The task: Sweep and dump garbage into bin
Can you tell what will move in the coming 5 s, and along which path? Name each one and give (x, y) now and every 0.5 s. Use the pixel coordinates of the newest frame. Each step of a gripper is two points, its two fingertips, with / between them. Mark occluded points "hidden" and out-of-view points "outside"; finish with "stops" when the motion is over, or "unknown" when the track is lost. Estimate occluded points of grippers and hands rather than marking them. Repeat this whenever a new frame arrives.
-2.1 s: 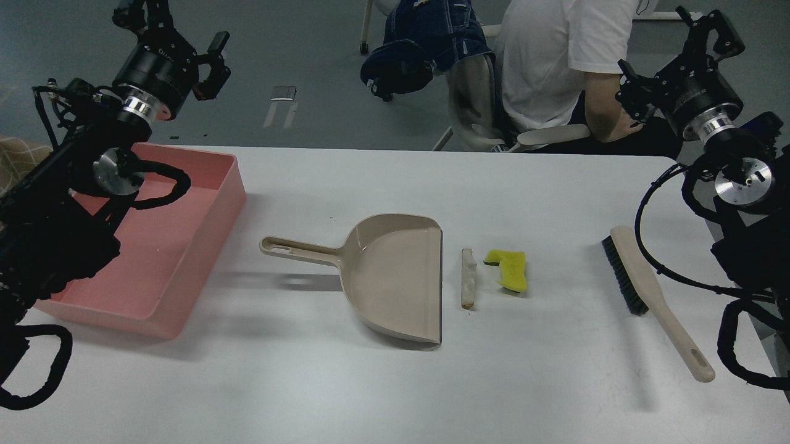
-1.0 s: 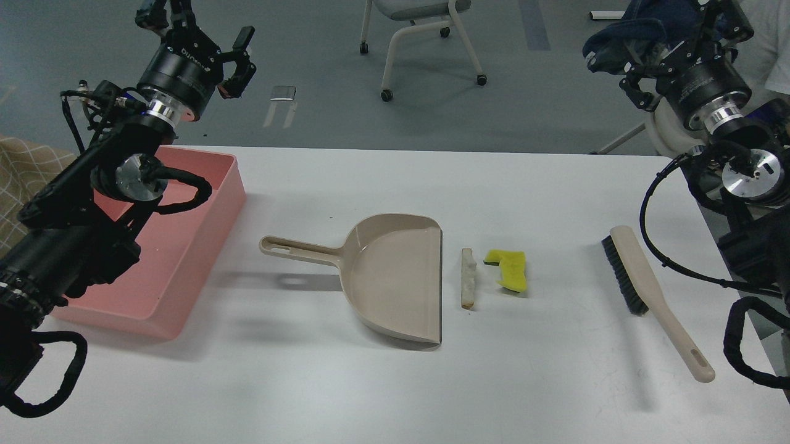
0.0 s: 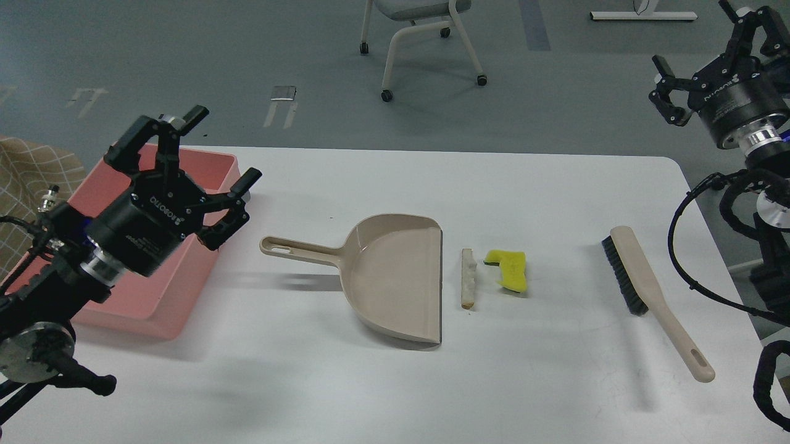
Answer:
beige dustpan: (380, 273) (380, 273) (380, 273) (380, 272) (381, 271) (381, 271) (383, 264) (389, 235) (388, 236) (374, 228) (381, 257)
robot's left gripper: (210, 122)/(257, 177) (291, 232)/(309, 275) (282, 230)/(294, 267) (315, 233)/(322, 260) (302, 232)/(307, 259) (303, 227)/(308, 254) (307, 229)/(310, 244) (313, 227)/(314, 234) (313, 217)/(312, 222) (293, 200)/(293, 205) (309, 233)/(308, 238)
robot's right gripper: (728, 2)/(663, 53) (731, 10)/(666, 61) (740, 1)/(673, 53) (739, 7)/(673, 58) (743, 8)/(676, 59) (742, 15)/(675, 65) (744, 15)/(677, 65) (745, 18)/(678, 67) outside/(740, 41) outside (718, 150)/(761, 168)

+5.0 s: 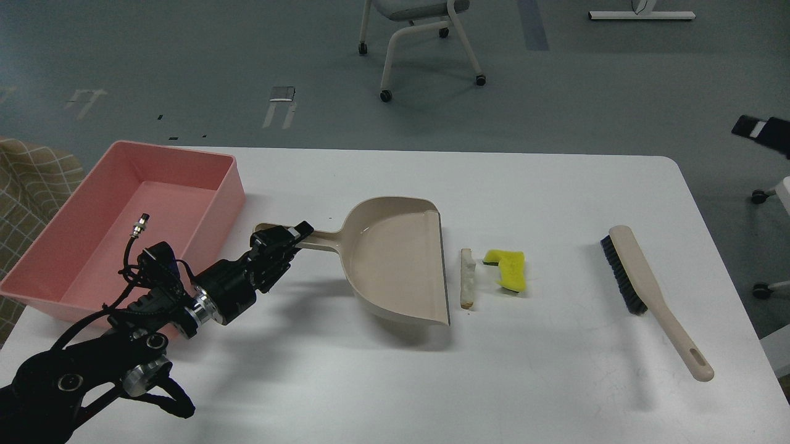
beige dustpan: (380, 257) (385, 265) (397, 266) (401, 268) (405, 268) (401, 268) (392, 271) (392, 278) (390, 273) (390, 255) (387, 237)
slice of white bread: (468, 277) (468, 277) (468, 277) (468, 277) (471, 277) (469, 277) (467, 278) (448, 281) (382, 293) (384, 272) (380, 254)
yellow sponge piece: (510, 270) (510, 270) (510, 270) (510, 270) (510, 270) (510, 270) (500, 270) (465, 271) (385, 273) (407, 253) (403, 236)
beige hand brush with black bristles: (649, 295) (649, 295) (649, 295) (649, 295) (661, 292) (623, 286) (574, 297) (515, 292) (444, 281) (510, 250) (605, 247)
robot's left gripper: (308, 231)/(307, 235) (316, 238)/(315, 243) (324, 241)/(324, 246) (329, 242)/(328, 247) (331, 241)/(330, 247) (329, 243)/(328, 248) (320, 244)/(319, 249) (324, 252)/(323, 257) (322, 244)/(320, 250) (319, 230)/(318, 236) (313, 213)/(313, 219)
robot's right gripper: (730, 135)/(772, 153) (681, 222)/(723, 234) (637, 280)/(687, 282) (667, 335)/(681, 336) (669, 333)/(669, 333) (630, 330)/(630, 330) (591, 342)/(591, 342) (506, 344)/(506, 344) (475, 327)/(475, 327) (526, 294)/(526, 294) (632, 290)/(632, 290)

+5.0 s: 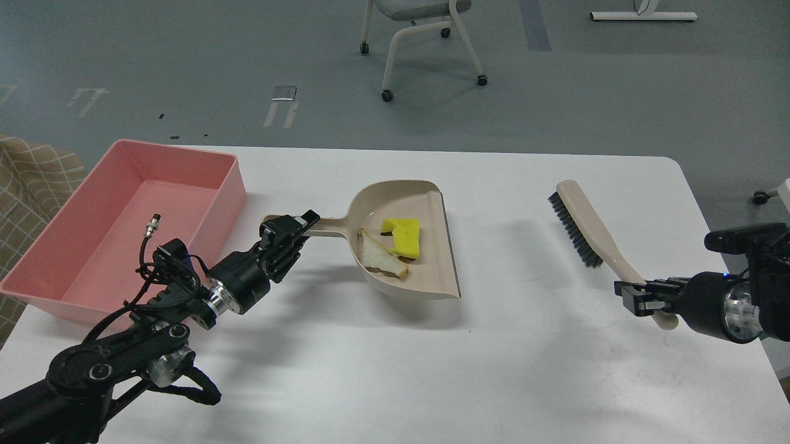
beige dustpan: (388, 238) (382, 220) (378, 207) (373, 196) (349, 176) (298, 151) (222, 136) (153, 140) (106, 169) (80, 169) (55, 151)
slice of white bread: (380, 255) (375, 239) (371, 226) (366, 216) (346, 198) (297, 176) (224, 160) (156, 165) (109, 191) (89, 193) (155, 232)
yellow sponge piece: (404, 237) (396, 219) (389, 206) (384, 194) (363, 176) (313, 152) (236, 137) (169, 142) (128, 170) (162, 193) (183, 226)
beige hand brush with black bristles: (602, 247) (627, 259) (634, 272) (638, 280) stops
robot's left gripper: (313, 214)/(313, 220) (300, 185)/(300, 192) (299, 181)/(299, 188) (296, 179)/(297, 186) (269, 155)/(270, 162) (212, 136)/(215, 144) (131, 134)/(135, 144) (34, 120)/(40, 132) outside outside outside
robot's right gripper: (629, 290)/(629, 290) (654, 322)/(654, 322) (637, 320)/(659, 323) (638, 269)/(679, 274) (633, 118)/(648, 153) (684, 73)/(643, 123) (688, 88)/(646, 138) (685, 100)/(643, 149) (699, 97)/(656, 146) stops

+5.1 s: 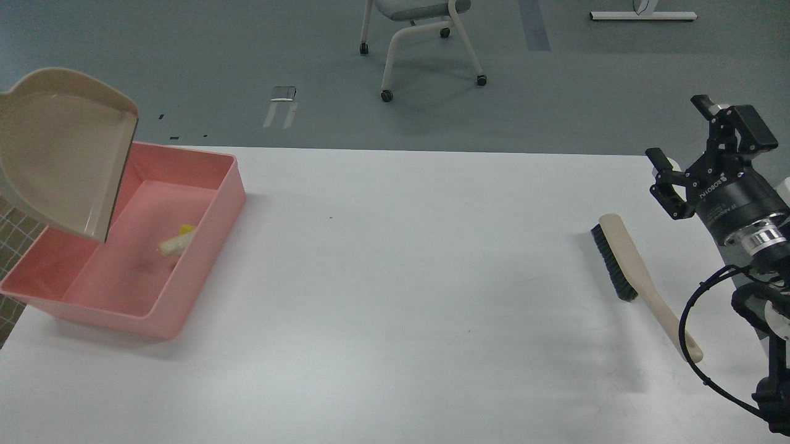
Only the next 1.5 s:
beige dustpan: (49, 146) (176, 93) (271, 247) (269, 314)
robot's left gripper: outside (91, 6)/(90, 22) (268, 109)/(268, 120) (240, 77)/(244, 101)
robot's right gripper: (698, 99)/(653, 147) (700, 66)/(652, 117) (684, 33)/(633, 86) (685, 31)/(633, 85)

